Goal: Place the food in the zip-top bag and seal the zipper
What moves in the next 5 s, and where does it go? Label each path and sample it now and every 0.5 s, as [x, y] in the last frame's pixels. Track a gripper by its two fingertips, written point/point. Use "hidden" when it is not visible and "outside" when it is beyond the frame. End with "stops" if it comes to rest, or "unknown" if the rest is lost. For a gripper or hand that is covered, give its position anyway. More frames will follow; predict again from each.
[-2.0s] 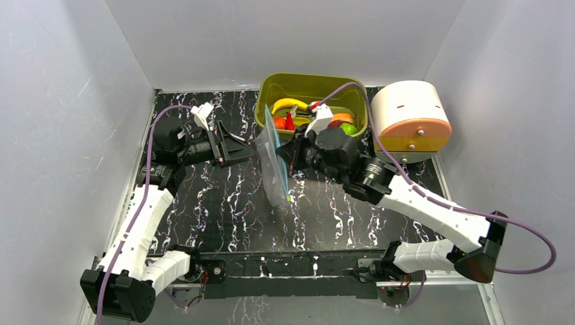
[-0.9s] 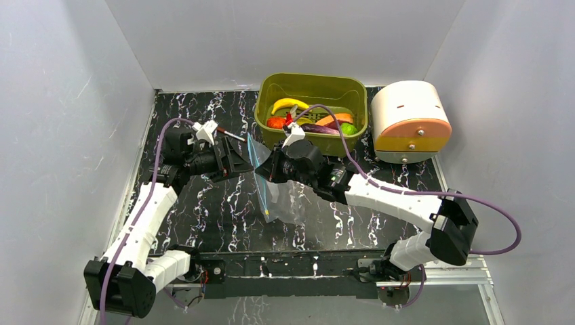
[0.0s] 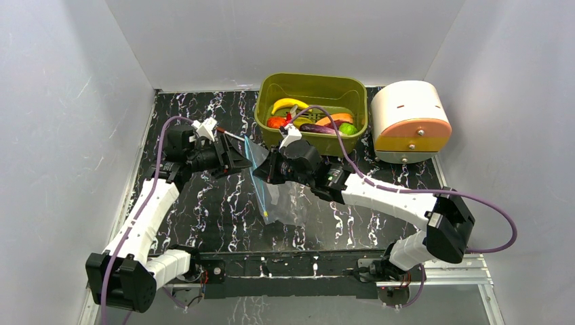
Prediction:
clear zip-top bag: [276, 187] [275, 188] [273, 188] [269, 189] [241, 165] [237, 169] [242, 179] [243, 177] [240, 165] [241, 163] [245, 170]
robot's left gripper: [241, 169]/[250, 164] [242, 168]/[249, 165] [245, 174]/[250, 171] [247, 175]/[247, 175] [223, 154]/[223, 154] [212, 154]/[212, 154] [232, 170]/[241, 168] [237, 170]/[240, 169] [227, 145]/[227, 145] [225, 159]/[225, 159] [233, 162]/[233, 162]
robot's right gripper: [254, 173]/[254, 173] [253, 173]/[253, 173] [251, 176]/[251, 176] [247, 175]/[247, 175] [257, 160]/[257, 160] [267, 166]/[267, 166] [262, 172]/[262, 172] [262, 168]/[262, 168] [262, 160]/[262, 160] [263, 165]/[263, 165] [254, 146]/[266, 143]

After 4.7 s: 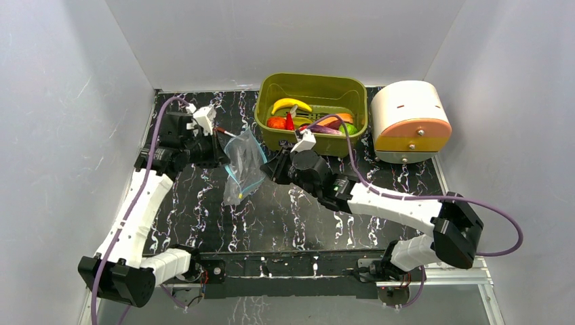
clear zip-top bag: [243, 167] [246, 172] [248, 175] [243, 171] [236, 169] [234, 168] [232, 168] stops
robot's left gripper: [229, 161]/[229, 161] [234, 164]/[234, 164] [237, 173]/[237, 173] [236, 169]/[236, 169] stops
robot's right gripper: [261, 167]/[263, 167] [263, 132]/[275, 129] [298, 97]/[315, 94] [303, 119]/[322, 113] [309, 121]/[327, 116] [317, 116]/[322, 115] [316, 92]/[317, 92] [320, 101]/[338, 94] [320, 119]/[340, 109] [320, 117]/[324, 115] [326, 102]/[327, 102]

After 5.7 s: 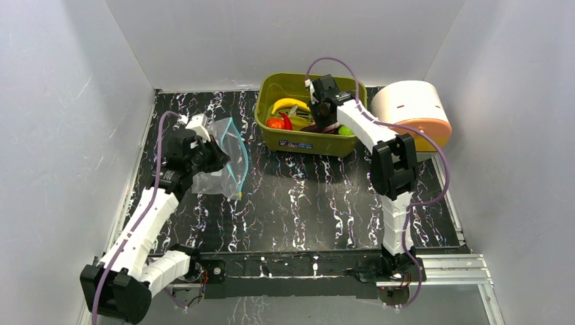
clear zip-top bag: [221, 161] [231, 160] [240, 151] [238, 144] [232, 145] [225, 158] [224, 159] [221, 165] [224, 162] [225, 162] [227, 157]
olive green bin: [311, 113] [310, 131] [313, 130] [314, 127] stops
yellow banana: [290, 105] [292, 116] [299, 114] [302, 110] [304, 108] [304, 108] [304, 106] [305, 101] [300, 100] [283, 129] [265, 141]
red-orange tomato: [276, 124] [273, 136] [278, 131] [280, 126] stops
red chili pepper: [287, 123] [285, 137] [289, 133] [291, 128] stops
purple eggplant: [321, 128] [318, 150] [320, 147] [321, 143] [321, 141] [321, 141] [321, 141] [321, 141] [321, 141] hidden hidden
green lime: [347, 131] [344, 155] stops
yellow-green starfruit: [300, 123] [297, 137] [302, 134] [304, 130] stops
robot's left gripper: [229, 157]/[229, 157] [242, 150]/[242, 150] [255, 143]/[255, 143] [262, 128]/[262, 128] [251, 130]/[251, 130] [237, 149]/[237, 149] [235, 157]/[235, 157] [232, 162]/[232, 162] [236, 161]/[236, 161] [238, 158]/[238, 158] [236, 153]/[236, 153]
robot's right gripper: [319, 127]/[321, 126] [309, 145]/[313, 144] [290, 148]/[295, 147] [305, 115]/[319, 111] [311, 122]/[322, 117] [313, 118]/[323, 113] [319, 116]/[321, 114] [320, 114]/[323, 113] [318, 116]/[321, 115] [305, 139]/[308, 139] [276, 157]/[278, 158]

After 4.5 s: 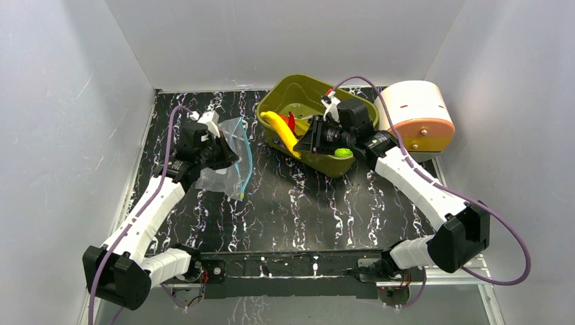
clear zip-top bag: [226, 162] [227, 156] [229, 151] [232, 155] [234, 158] [237, 164] [239, 169] [239, 171] [237, 175] stops
yellow banana: [281, 132] [264, 141] [246, 151] [246, 156] [245, 160] [238, 172] [229, 186] [226, 190] [219, 190] [215, 189] [212, 189]
robot's left gripper: [237, 157]/[237, 157] [235, 150]/[235, 150] [234, 148]/[234, 148] [239, 156]/[239, 156] [244, 163]/[244, 163] [244, 164]/[244, 164] [241, 165]/[241, 165] [238, 172]/[238, 172] [237, 175]/[237, 175] stops
robot's right gripper: [294, 148]/[297, 148] [264, 168]/[265, 169] [256, 170]/[258, 172] [255, 175]/[257, 178] [255, 172]/[258, 176] [255, 169]/[260, 175] [266, 142]/[273, 144] [301, 104]/[316, 99] [305, 117]/[320, 109] [306, 116]/[319, 110] [303, 119]/[316, 114]

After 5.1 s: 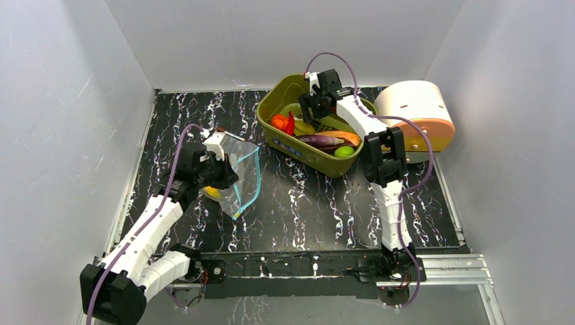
grey-white toy fish: [306, 118] [306, 118] [308, 116] [309, 114] [308, 114] [307, 115] [307, 116] [307, 116] [311, 109] [298, 115] [271, 138]
robot's left gripper: [238, 177]/[238, 177] [237, 177]/[237, 177] [237, 177]/[237, 177] [235, 175]/[235, 175] [234, 175]/[234, 175] [234, 174]/[234, 174] [233, 173]/[233, 173] [233, 173]/[233, 173] [234, 165]/[234, 165] [236, 167]/[236, 167] [240, 166]/[240, 166]
robot's right gripper: [304, 119]/[318, 114] [302, 122]/[312, 118] [308, 119]/[310, 119] [312, 106]/[314, 106] [303, 107]/[313, 108] [304, 106]/[309, 107] [308, 110]/[309, 110] [311, 107]/[311, 107] [318, 95]/[318, 95] [298, 107]/[298, 107] [262, 138]/[262, 138]

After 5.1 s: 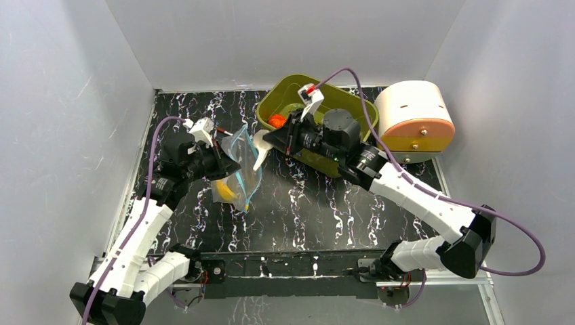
clear zip-top bag: [236, 170] [241, 171] [244, 175] [246, 177] [245, 177] [243, 177] [234, 170] [228, 164] [240, 169] stops
yellow banana: [225, 189] [234, 191] [237, 192] [237, 195] [238, 201] [235, 202] [234, 197] [230, 188] stops
grey-white toy fish: [262, 146] [244, 166] [255, 167] [256, 173] [241, 190] [236, 193] [234, 189] [225, 181] stops
robot's left gripper: [239, 166]/[239, 166] [242, 164]/[242, 164] [243, 167]/[243, 167] [244, 168]/[244, 168] [244, 167]/[244, 167] [241, 169]/[241, 169] [239, 174]/[239, 174] [222, 155]/[222, 155] [239, 164]/[239, 164] [246, 167]/[246, 167] [248, 165]/[248, 165]
robot's right gripper: [264, 135]/[264, 135] [245, 152]/[245, 152] [250, 152]/[250, 152] [256, 154]/[256, 153] [246, 155]/[254, 150] [246, 145]/[258, 136] [284, 114]/[299, 107] [308, 115]/[323, 109] [306, 126]/[320, 118] [307, 126]/[322, 117] [311, 121]/[321, 115]

